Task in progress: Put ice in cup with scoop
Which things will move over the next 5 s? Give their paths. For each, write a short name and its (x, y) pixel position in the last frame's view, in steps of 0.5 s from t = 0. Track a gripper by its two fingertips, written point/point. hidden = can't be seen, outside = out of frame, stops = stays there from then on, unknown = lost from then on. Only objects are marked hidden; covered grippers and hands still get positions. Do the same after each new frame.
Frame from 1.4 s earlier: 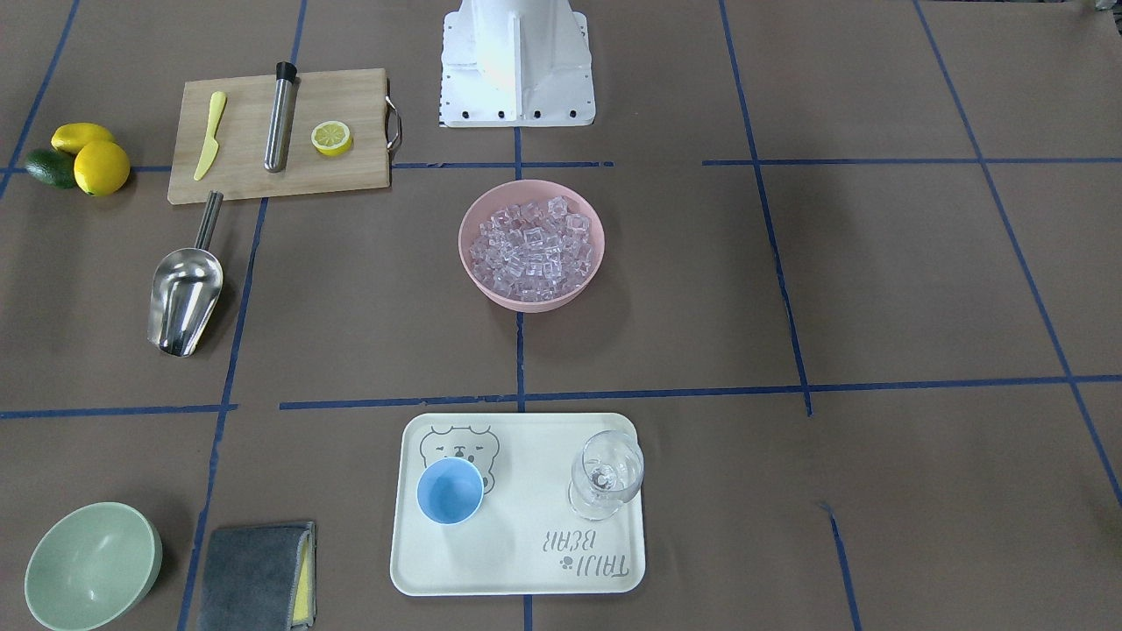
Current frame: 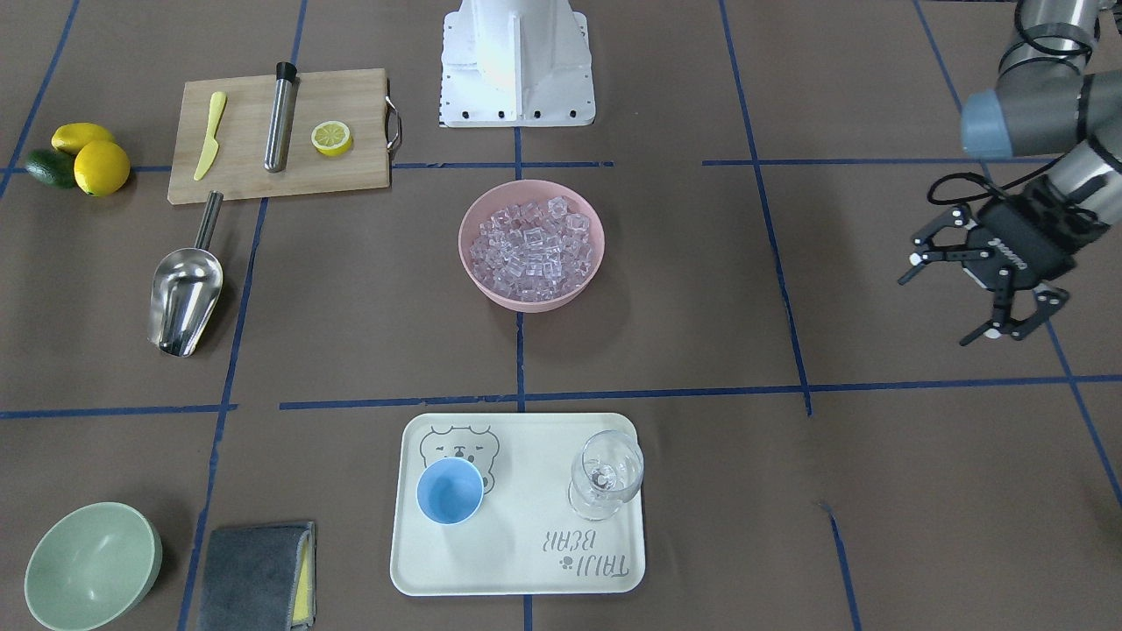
robot's left gripper: (980, 340)/(920, 286) (778, 318)/(751, 259) (674, 309)/(662, 255) (630, 302)/(623, 251) (626, 301)/(619, 250) (626, 301)/(619, 250) stops
robot's right gripper: outside outside outside outside (93, 212)/(20, 221) (195, 212)/(133, 210) (231, 216)/(174, 208) (244, 216)/(195, 209) (237, 218)/(196, 215) (227, 223)/(191, 221) (224, 225)/(191, 223)

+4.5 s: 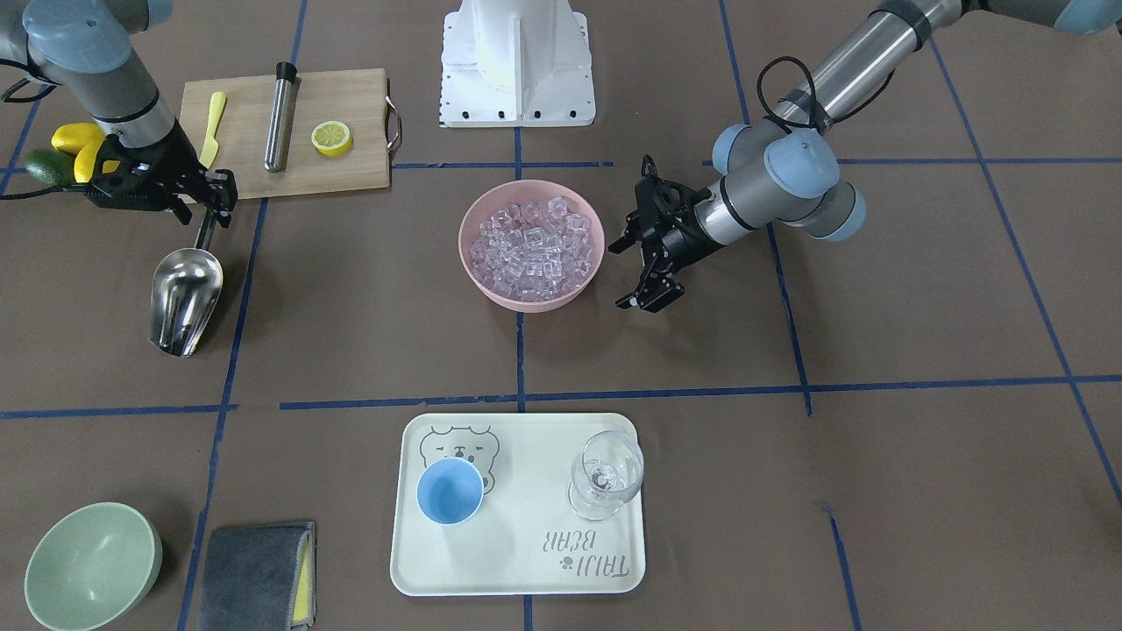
metal scoop: (188, 287) (188, 287) (188, 287) (188, 287) (189, 287) (198, 283) (211, 277) (246, 257) (282, 235) (341, 206) (413, 173)
robot's left gripper: (620, 307)/(613, 256) (620, 307)/(612, 256) (619, 306)/(612, 256) (607, 301)/(601, 250) (600, 293)/(595, 243) stops
robot's right gripper: (228, 223)/(191, 221) (225, 225)/(191, 222) (223, 225)/(194, 223) (223, 225)/(195, 222) (223, 225)/(195, 222) (223, 219)/(209, 218) (238, 213)/(225, 213) (238, 207)/(223, 211) (253, 183)/(239, 190) (321, 149)/(308, 157) (365, 112)/(352, 121)

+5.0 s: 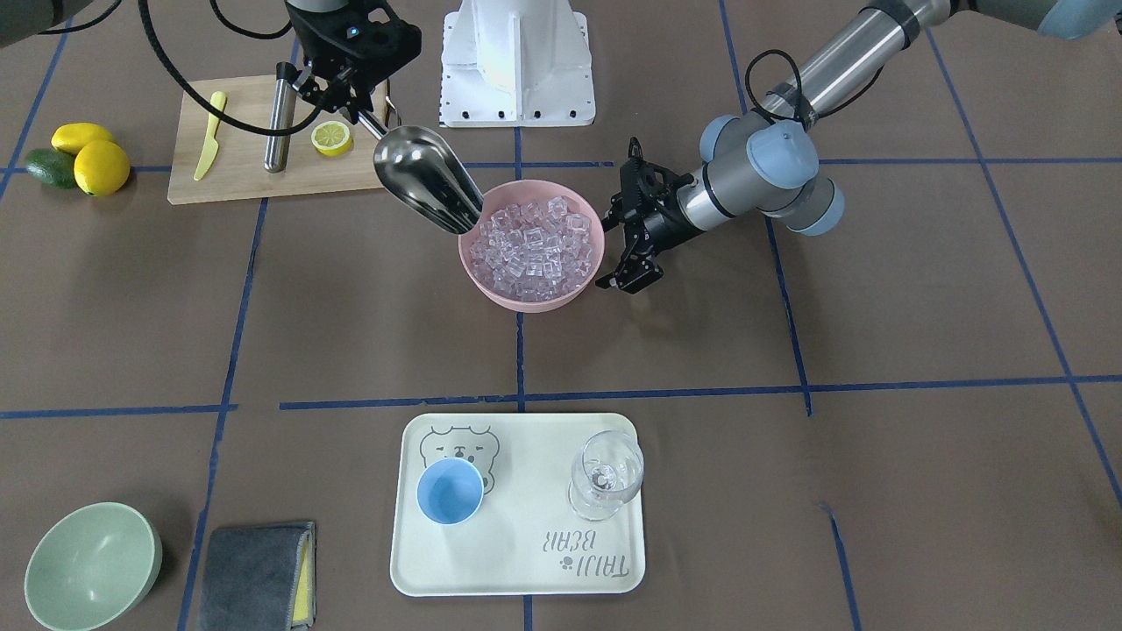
metal scoop: (419, 170) (440, 168) (458, 167) (465, 168) (474, 173) (485, 182) (497, 194) (508, 206) (518, 216) (525, 220) (531, 224)
robot's right gripper: (366, 111)/(354, 119) (387, 102)/(376, 111) (403, 96)/(392, 104) (414, 93)/(403, 102) (423, 102)/(414, 111) (436, 119)/(427, 128) (453, 143)/(445, 152) (462, 163)/(454, 171) (468, 181)/(460, 190) (469, 197)/(461, 205) (460, 193)/(452, 202)

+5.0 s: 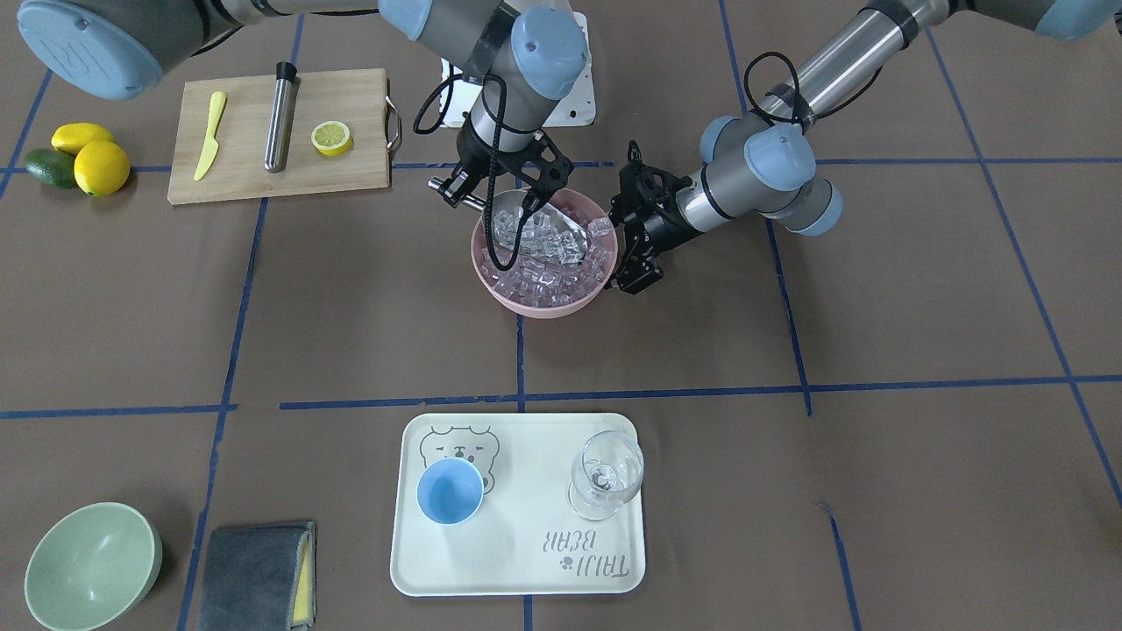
metal scoop: (531, 224) (500, 233) (469, 241) (438, 286) (406, 348) (382, 386) (361, 413) (341, 437) (332, 423) (322, 410) (320, 409)
portion of clear ice cubes: (547, 237) (516, 244) (485, 252) (455, 299) (425, 365) (403, 404) (385, 432) (372, 459) (416, 478) (458, 496) (458, 497)
robot's right gripper: (459, 193)/(451, 202) (445, 181)/(436, 190) (402, 190)/(390, 199) (362, 204)/(349, 214) (338, 264)/(323, 276) (305, 318)/(291, 330) (277, 336)/(262, 349) (271, 338)/(255, 352) (259, 313)/(243, 327) (251, 310)/(234, 324) (244, 307)/(228, 322)

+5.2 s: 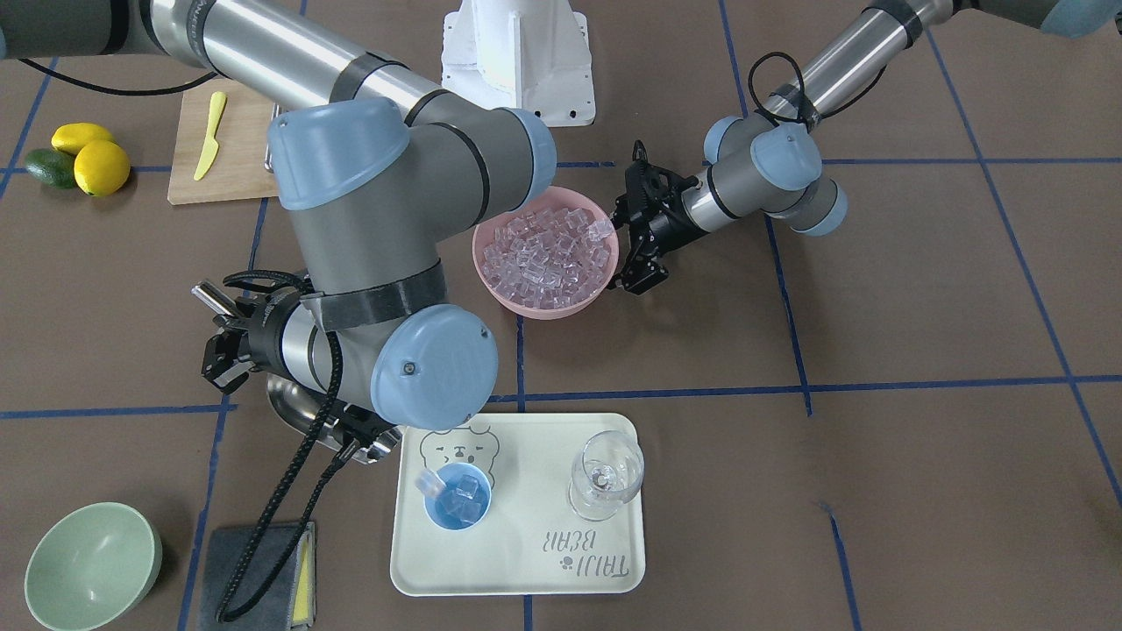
metal scoop: (319, 408) (319, 407) (313, 401) (302, 390) (266, 363) (151, 289) (108, 255) (129, 255) (151, 260) (174, 280) (180, 289)
robot's right gripper: (242, 307)/(226, 322) (238, 306)/(222, 322) (240, 306)/(224, 321) (242, 286)/(224, 301) (215, 242)/(191, 251) (150, 186)/(126, 189) (111, 156)/(91, 157) (141, 179)/(124, 178) (184, 196)/(169, 195) (210, 226)/(196, 225) (233, 230)/(197, 226)

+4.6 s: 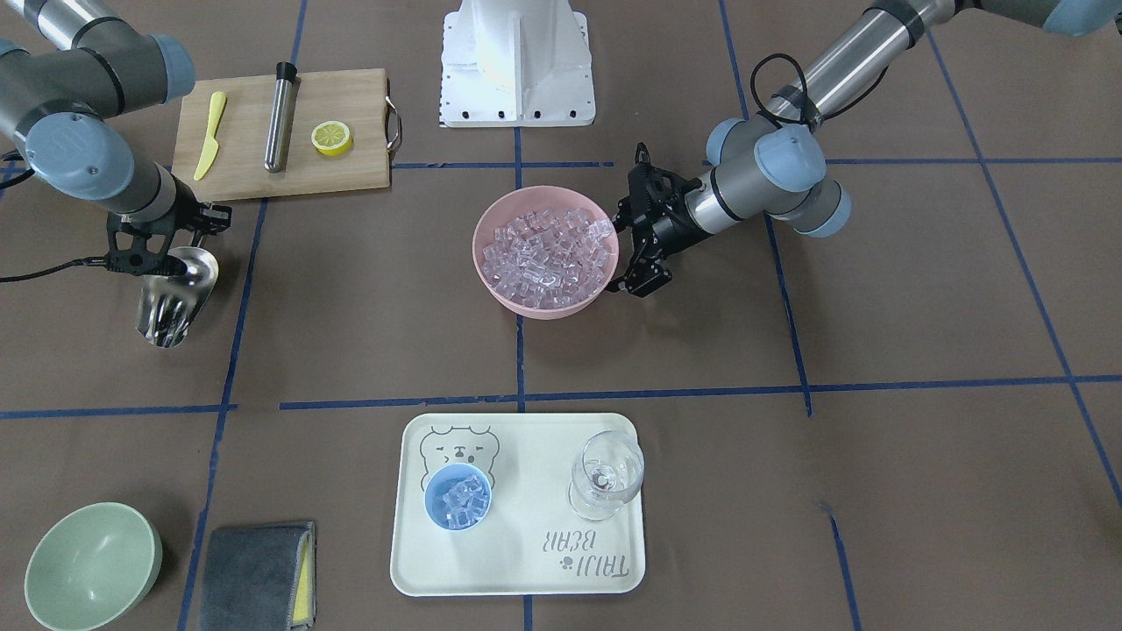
robot's left gripper: (608, 290)/(603, 240) (608, 290)/(603, 240) (609, 291)/(603, 240) (636, 303)/(627, 253) (702, 333)/(684, 282) (828, 370)/(792, 319) (1064, 359)/(997, 316) outside outside outside outside
robot's right gripper: (214, 228)/(200, 227) (238, 229)/(195, 224) (235, 229)/(171, 224) (147, 246)/(73, 248) outside outside outside stops

